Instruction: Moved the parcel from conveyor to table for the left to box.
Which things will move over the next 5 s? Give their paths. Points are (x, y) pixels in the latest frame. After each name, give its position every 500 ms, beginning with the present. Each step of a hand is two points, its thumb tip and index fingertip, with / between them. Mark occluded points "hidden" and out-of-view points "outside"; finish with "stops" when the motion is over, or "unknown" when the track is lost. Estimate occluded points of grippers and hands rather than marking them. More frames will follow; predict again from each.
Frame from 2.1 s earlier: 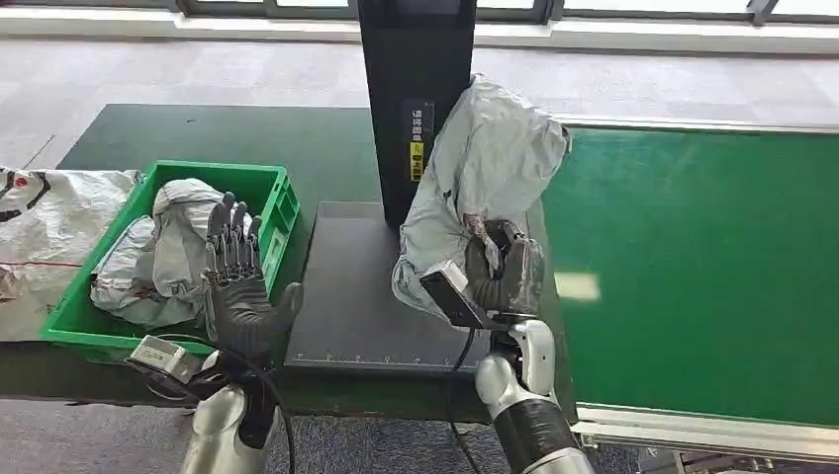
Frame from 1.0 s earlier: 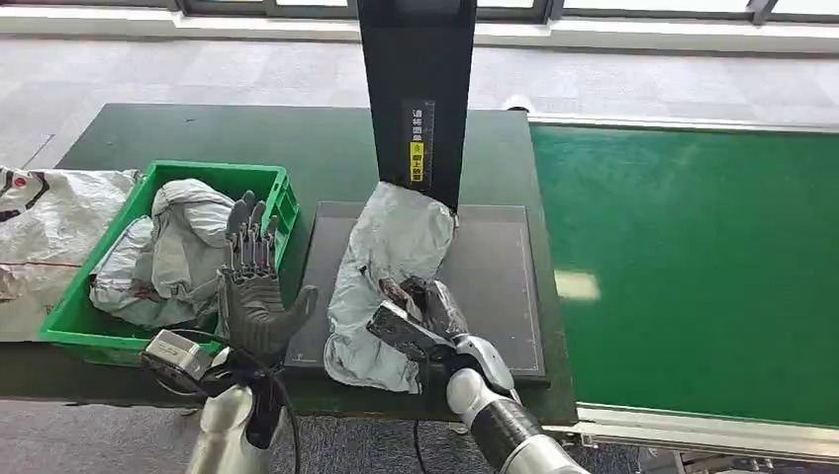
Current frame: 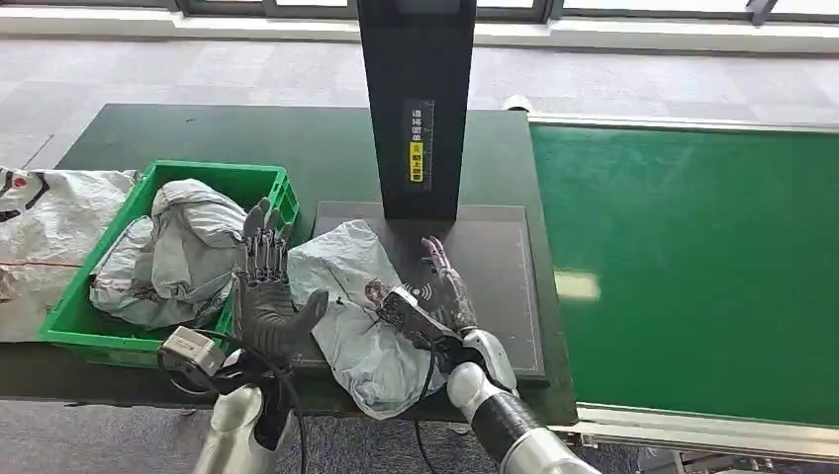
grey plastic parcel with reddish stain: (364, 316) (367, 314) (368, 314) (368, 314) (370, 315) (375, 317) (357, 313) (265, 277) (174, 240) (125, 222) (105, 216)
left robot hand: (321, 292)/(278, 213) (320, 289)/(281, 220) (343, 291)/(279, 220) (364, 302)/(310, 232) (388, 316)/(356, 247) (410, 322)/(400, 278) (382, 311)/(367, 291) (259, 273)/(232, 258) (136, 235)/(96, 225) (76, 211)/(33, 204) (59, 196)/(18, 191)
right robot hand: (372, 291)/(427, 240) (404, 291)/(465, 207) (552, 227)/(742, 149) (599, 235)/(832, 183) (605, 235)/(837, 187) (605, 235)/(837, 188) (604, 239)/(837, 190) (602, 240)/(836, 190) (600, 242)/(833, 191) (597, 242)/(826, 191) (594, 241)/(815, 190)

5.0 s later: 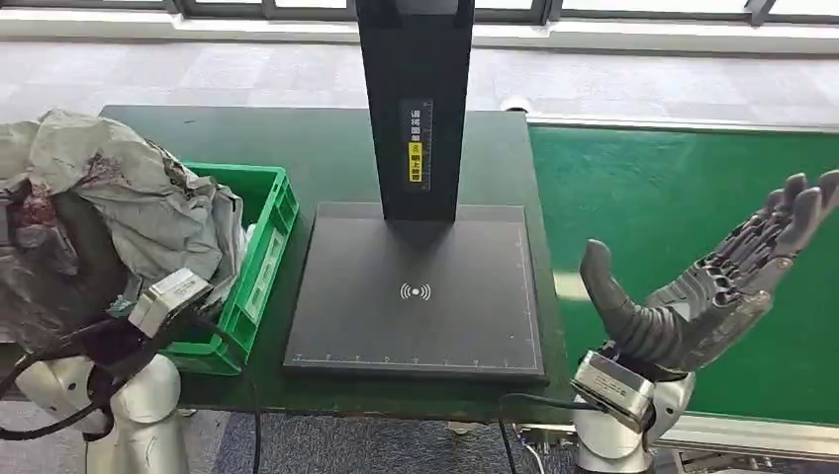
grey plastic parcel with reddish stain: (105, 216) (125, 226) (144, 223) (154, 224) (150, 229) (142, 236) (140, 238) (139, 241) (140, 251) (141, 260) (142, 261)
left robot hand: (59, 196)/(18, 191) (133, 186)/(109, 172) (171, 177)/(151, 162) (190, 176)/(168, 164) (188, 179)/(166, 170) (181, 184)/(159, 176) (182, 187)/(159, 177) (185, 190)/(161, 180) (193, 201)/(168, 190) (200, 217)/(175, 206) (204, 226)/(180, 214)
right robot hand: (594, 241)/(815, 190) (592, 241)/(812, 188) (582, 241)/(790, 186) (570, 242)/(759, 184) (563, 241)/(745, 181) (556, 241)/(735, 180) (553, 240)/(729, 179) (552, 240)/(724, 178) (550, 241)/(719, 178) (549, 241)/(716, 178) (547, 241)/(712, 178)

